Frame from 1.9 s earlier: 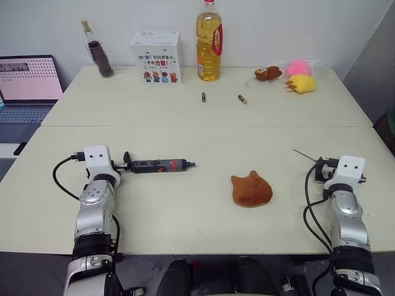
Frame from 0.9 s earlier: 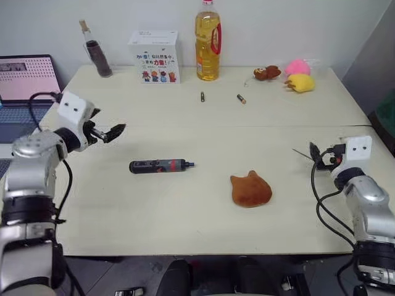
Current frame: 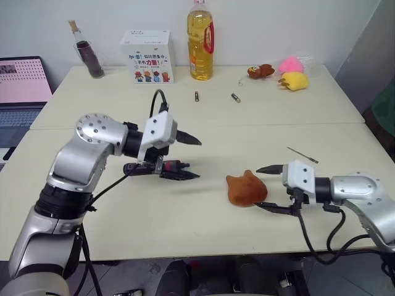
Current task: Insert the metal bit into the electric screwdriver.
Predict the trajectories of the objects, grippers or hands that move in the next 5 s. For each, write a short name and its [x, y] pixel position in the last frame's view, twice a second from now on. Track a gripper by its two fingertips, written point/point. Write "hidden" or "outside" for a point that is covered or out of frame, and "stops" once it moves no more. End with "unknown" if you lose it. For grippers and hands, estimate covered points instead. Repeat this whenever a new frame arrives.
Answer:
brown plush toy: [251, 189] [248, 192] [246, 189] [254, 84] [273, 92] [257, 113] [260, 115] [265, 116] stops
left gripper: [200, 176]/[202, 144] [202, 191]/[202, 158] [204, 184]/[202, 152] [202, 150]/[194, 120] [191, 149]/[180, 119] [191, 147]/[178, 117] [185, 150]/[175, 120] [159, 171]/[164, 145] [166, 172]/[167, 149] [172, 174]/[171, 153] [176, 175]/[173, 156]
right gripper: [254, 203]/[256, 171] [248, 210]/[249, 178] [251, 198]/[253, 180] [254, 94]/[263, 84] [267, 97]/[282, 87] [264, 96]/[299, 84] [263, 94]/[289, 75] [231, 173]/[244, 147] [226, 186]/[239, 159] [221, 198]/[235, 171] [218, 202]/[233, 175]

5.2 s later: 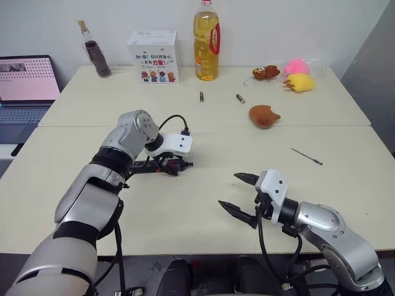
dark grey electric screwdriver: [160, 166] [182, 155] [208, 142] [208, 144] [195, 159] [207, 154] [209, 154] [210, 154] [214, 154] [226, 152] [228, 154]
left gripper: [177, 175]/[173, 157] [197, 155]/[190, 142] [222, 132]/[211, 123] [222, 130]/[209, 123] [208, 148]/[196, 140] [219, 142]/[207, 134] [221, 144]/[208, 135] [222, 145]/[210, 136] [226, 146]/[214, 136] [239, 143]/[226, 134] [241, 145]/[228, 136]
right gripper: [218, 200]/[233, 175] [226, 176]/[243, 153] [235, 146]/[254, 127] [237, 136]/[257, 118] [236, 140]/[256, 122] [238, 141]/[258, 123] [246, 145]/[266, 128] [254, 150]/[274, 133] [267, 154]/[287, 138] [302, 156]/[322, 141] [302, 161]/[316, 145]

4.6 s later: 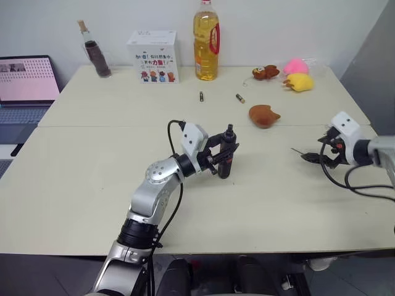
dark grey electric screwdriver: [226, 153] [228, 154] [230, 155] [230, 155] [230, 154] [235, 146] [240, 138] [238, 139] [238, 141] [246, 163] [247, 170]
long metal bit: [307, 156] [307, 156] [307, 156] [308, 158] [292, 135] [271, 86] [264, 72] [247, 85] [253, 86] [260, 95] [260, 114]
left gripper: [239, 144]/[226, 134] [241, 145]/[228, 136] [241, 146]/[229, 137] [242, 146]/[229, 137] [243, 144]/[231, 135] [248, 135]/[236, 126] [253, 127]/[240, 119] [251, 129]/[239, 121] [251, 132]/[239, 124] [260, 158]/[251, 145] [261, 167]/[252, 153]
right gripper: [301, 156]/[317, 140] [303, 163]/[316, 146] [304, 167]/[314, 151] [305, 162]/[311, 154] [290, 138]/[293, 134] [269, 90]/[272, 87] [261, 75]/[264, 71] [244, 87]/[247, 84] [250, 89]/[253, 86] [257, 98]/[260, 94] [257, 118]/[260, 114]

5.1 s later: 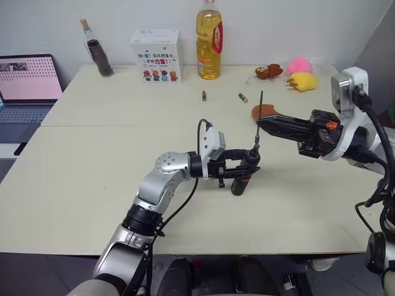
dark grey electric screwdriver: [247, 171] [247, 172] [247, 172] [247, 173] [247, 173] [247, 173] [247, 173] [247, 173] [230, 158] [196, 142] [182, 152]
long metal bit: [259, 118] [258, 121] [259, 122] [261, 121] [263, 123] [267, 126] [267, 132] [266, 132] [249, 115] [224, 108] [223, 139]
left gripper: [260, 168]/[252, 154] [260, 169]/[252, 155] [260, 170]/[252, 155] [260, 171]/[252, 156] [260, 171]/[252, 157] [260, 171]/[252, 157] [261, 172]/[252, 157] [261, 172]/[252, 157] [244, 157]/[237, 142] [211, 141]/[206, 127] [199, 155]/[195, 141]
right gripper: [256, 123]/[259, 119] [255, 126]/[258, 122] [257, 126]/[260, 122] [259, 125]/[262, 121] [259, 129]/[262, 125] [260, 136]/[264, 131] [259, 144]/[262, 140] [270, 134]/[275, 121] [277, 135]/[287, 115] [264, 156]/[279, 133] [245, 175]/[261, 150]

